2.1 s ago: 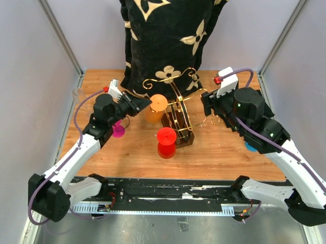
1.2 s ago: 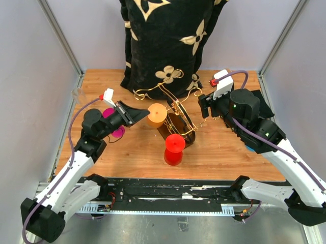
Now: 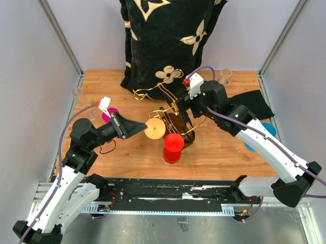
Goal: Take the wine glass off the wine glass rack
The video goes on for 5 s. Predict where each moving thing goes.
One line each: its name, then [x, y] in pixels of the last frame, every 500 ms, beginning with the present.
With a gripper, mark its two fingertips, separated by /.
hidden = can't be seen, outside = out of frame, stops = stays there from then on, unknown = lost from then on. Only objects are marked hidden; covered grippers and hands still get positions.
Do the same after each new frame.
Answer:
orange wine glass: [155, 129] [149, 137] [130, 136] [131, 137] [132, 138] [134, 142] [128, 143] [121, 144] [122, 145] [126, 147] [133, 146]
red wine glass: [173, 148] [176, 149] [195, 143] stops
robot's left gripper: [147, 126]/[147, 126] [142, 133]/[142, 133] [128, 132]/[128, 132] [120, 137]/[120, 137] [132, 131]/[132, 131] [144, 141]/[144, 141] [146, 149]/[146, 149] [140, 152]/[140, 152] [144, 153]/[144, 153] [146, 155]/[146, 155] [149, 157]/[149, 157]
robot's right gripper: [179, 111]/[196, 99] [180, 112]/[190, 105] [187, 107]/[198, 99] [190, 101]/[204, 92] [189, 101]/[204, 92] [190, 101]/[204, 92] [191, 102]/[207, 92] stops

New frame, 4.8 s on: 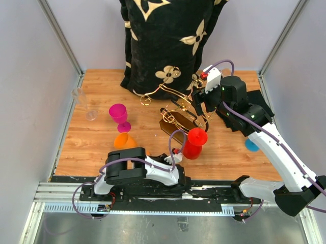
orange wine glass: [130, 146] [138, 146] [146, 147] [149, 149] stops
red wine glass: [195, 143] [195, 143] [196, 143] [196, 142] [195, 143] [195, 143] [197, 140] [203, 136] [196, 136] [199, 133] [205, 131]
robot's left gripper: [148, 157]/[148, 157] [152, 158]/[152, 158] [156, 158]/[157, 159] [161, 158]/[164, 160] [167, 162]/[171, 164] [176, 174]/[179, 177] [181, 178]/[184, 182] [183, 178]/[186, 182] [183, 177]/[186, 181] stops
robot's right gripper: [192, 102]/[208, 92] [192, 103]/[208, 93] [192, 103]/[208, 93] [196, 105]/[213, 96] [198, 123]/[213, 116] [198, 132]/[210, 127] [200, 131]/[202, 130] [201, 130]/[201, 130] [195, 128]/[195, 128] [200, 122]/[200, 122] [207, 120]/[207, 120]

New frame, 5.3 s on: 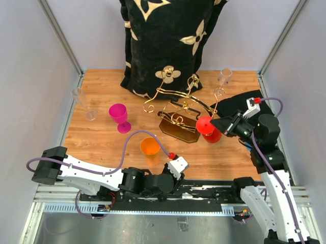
red wine glass: [209, 129] [213, 130] [216, 128] [219, 122] [225, 117] [229, 110] [240, 109] [231, 97] [213, 86] [211, 101] [207, 123]
robot's left gripper: [182, 175]/[185, 179] [180, 172]/[183, 175] [179, 171]/[182, 175] [179, 171]/[182, 175] [178, 171]/[182, 174] [176, 168]/[179, 172] [170, 165]/[171, 166] [160, 152]/[161, 152] [150, 149]/[151, 149] [129, 140]/[130, 140] [123, 139]/[124, 139]
robot's right gripper: [212, 120]/[212, 120] [217, 122]/[217, 123] [217, 119]/[217, 119] [221, 112]/[221, 112] [227, 108]/[228, 108] [230, 101]/[231, 101] [238, 99]/[239, 99] [236, 101]/[236, 101] [188, 89]/[189, 88] [186, 123]/[187, 123] [187, 146]/[187, 146]

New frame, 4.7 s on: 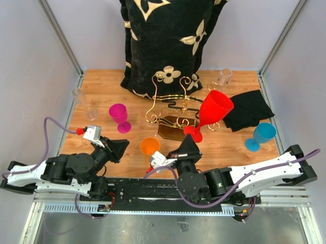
red wine glass: [211, 113] [206, 128] [198, 137] [196, 139] [196, 138] [193, 138] [192, 139] [194, 143] [196, 143] [186, 144] [170, 142]
robot's left gripper: [127, 140]/[128, 140] [123, 139]/[124, 139] [122, 139]/[123, 139] [122, 139]/[123, 139] [123, 139]/[125, 140] [122, 139]/[123, 140] [122, 140]/[123, 140] [124, 142]/[125, 142] [123, 143]/[124, 143] stops
robot's right gripper: [187, 134]/[188, 134] [187, 149]/[187, 148] [180, 154]/[181, 153] [177, 156]/[177, 155] [181, 153]/[181, 153] [180, 149]/[180, 148] [178, 151]/[178, 151] [178, 153]/[178, 153] [177, 153]/[177, 153] [174, 157]/[174, 156] [164, 156]/[164, 156]

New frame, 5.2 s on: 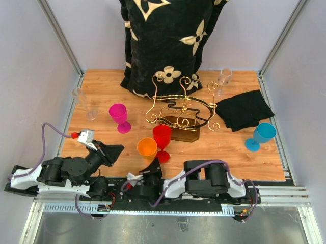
red wine glass: [162, 141] [180, 145] [181, 147] [184, 148] [182, 154] [180, 157] stops
robot's left gripper: [122, 145]/[123, 145] [121, 146]/[122, 146] [121, 146]/[122, 146] [121, 146]/[122, 146] [121, 146]/[122, 146] [121, 146]/[122, 146] [121, 146]/[122, 146] [121, 146]/[122, 146] [128, 143]/[130, 144] [139, 95]/[142, 95] [116, 75]/[118, 75]
robot's right gripper: [157, 157]/[157, 157] [174, 159]/[174, 159] [174, 160]/[174, 159] [174, 161]/[175, 155] [172, 169]/[172, 161] [171, 172]/[172, 164] [167, 177]/[167, 168] [156, 190]/[157, 181] [178, 115]/[196, 99] [194, 84]/[213, 81] [213, 87]/[233, 86]

